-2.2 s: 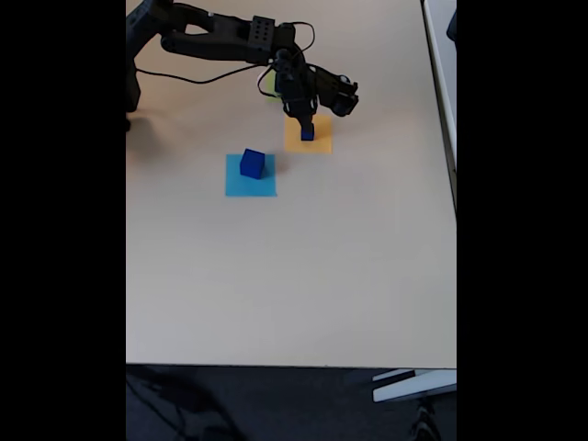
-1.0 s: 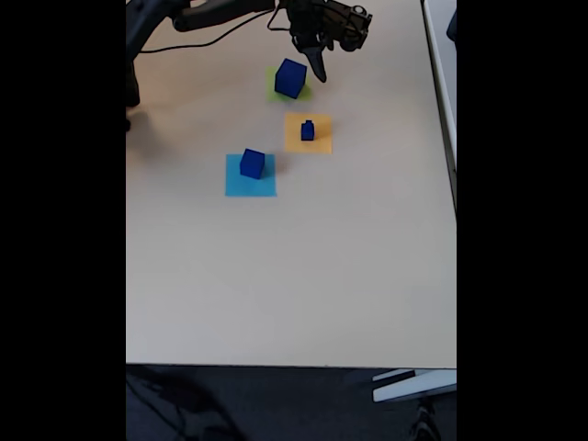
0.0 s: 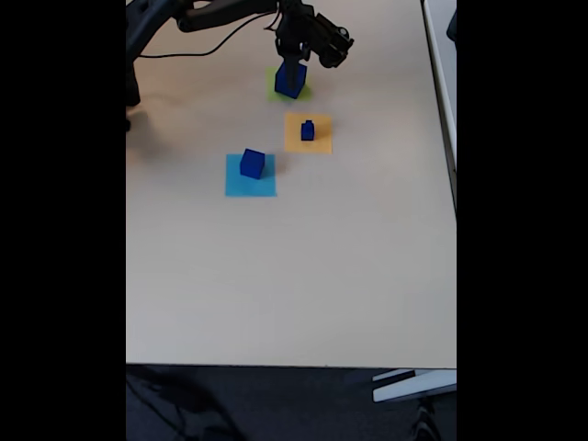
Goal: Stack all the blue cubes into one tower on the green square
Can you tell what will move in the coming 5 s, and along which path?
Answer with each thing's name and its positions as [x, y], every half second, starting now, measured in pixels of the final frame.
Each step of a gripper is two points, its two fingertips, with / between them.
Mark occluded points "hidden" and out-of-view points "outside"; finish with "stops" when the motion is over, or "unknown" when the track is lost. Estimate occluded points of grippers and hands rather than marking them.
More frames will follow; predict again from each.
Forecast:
gripper: [310, 62]/[297, 90] [306, 63]/[297, 87] [305, 63]/[299, 84] [304, 63]/[301, 84] [304, 63]/[303, 81] [304, 63]/[304, 81] [302, 63]/[301, 79] [303, 59]/[303, 76] [303, 59]/[303, 76] [307, 56]/[308, 82] [339, 52]/[343, 82]

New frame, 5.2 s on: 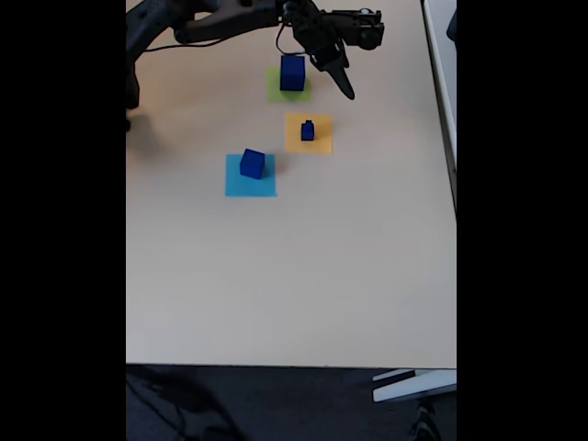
medium blue cube: [253, 164] [253, 164] [253, 164] [253, 164] [252, 165] [256, 161] [267, 150] [277, 139] [287, 97] [297, 48] [302, 39]
gripper: [351, 68]/[356, 98] [319, 119]/[319, 150] [283, 136]/[279, 167] [264, 146]/[259, 176] [259, 155]/[252, 183] [258, 155]/[253, 180] [256, 153]/[253, 166] [271, 139]/[269, 151] [300, 70]/[299, 82] [301, 27]/[299, 39] [305, 35]/[303, 47]

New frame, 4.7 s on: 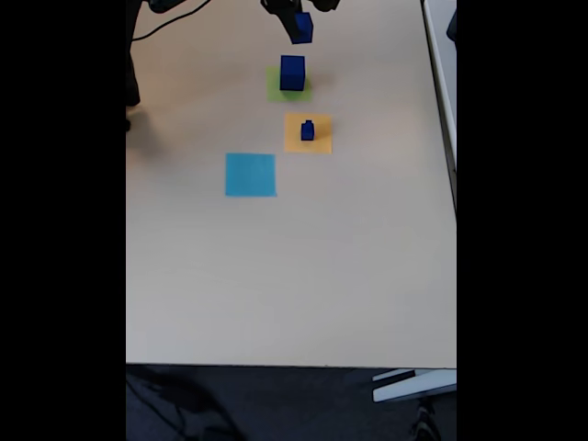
medium blue cube: [301, 28] [300, 44] [298, 51] [297, 50] [296, 51] [295, 54] stops
gripper: [305, 23]/[302, 36] [303, 39]/[301, 51] [299, 45]/[298, 57] [300, 43]/[299, 55] [298, 45]/[297, 57] [296, 47]/[295, 58] stops

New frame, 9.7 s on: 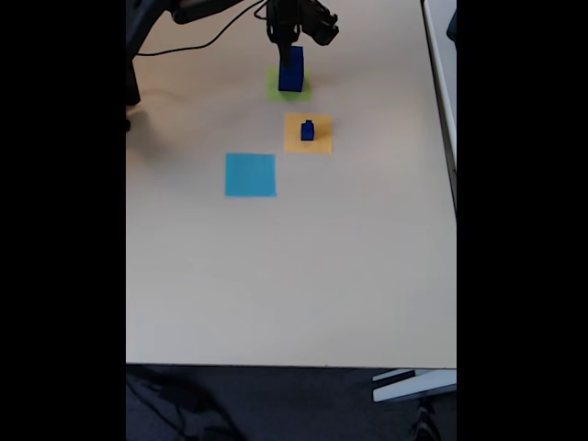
gripper: [290, 53]/[289, 64] [290, 53]/[289, 64] [289, 52]/[289, 63] [289, 52]/[289, 63] [290, 52]/[289, 63] [290, 51]/[290, 65] [296, 43]/[296, 62] [320, 41]/[322, 68] [335, 71]/[335, 98] [331, 93]/[331, 117] [318, 114]/[317, 134]

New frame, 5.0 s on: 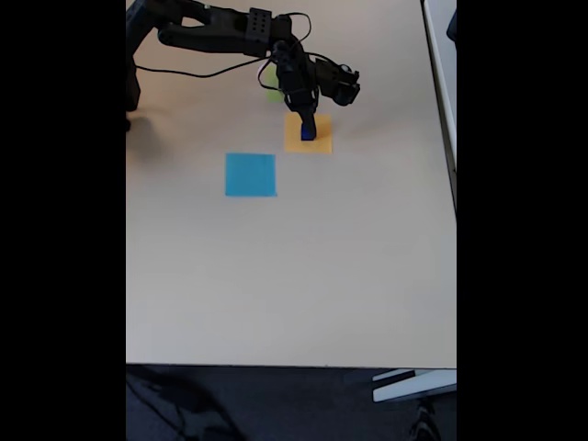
gripper: [318, 114]/[317, 134] [311, 125]/[310, 144] [311, 124]/[311, 138] [311, 124]/[311, 129] [310, 124]/[310, 126] [310, 108]/[310, 110] [281, 136]/[281, 138] [265, 154]/[265, 157] [256, 159]/[256, 162] [256, 161]/[256, 165] [275, 147]/[274, 159]

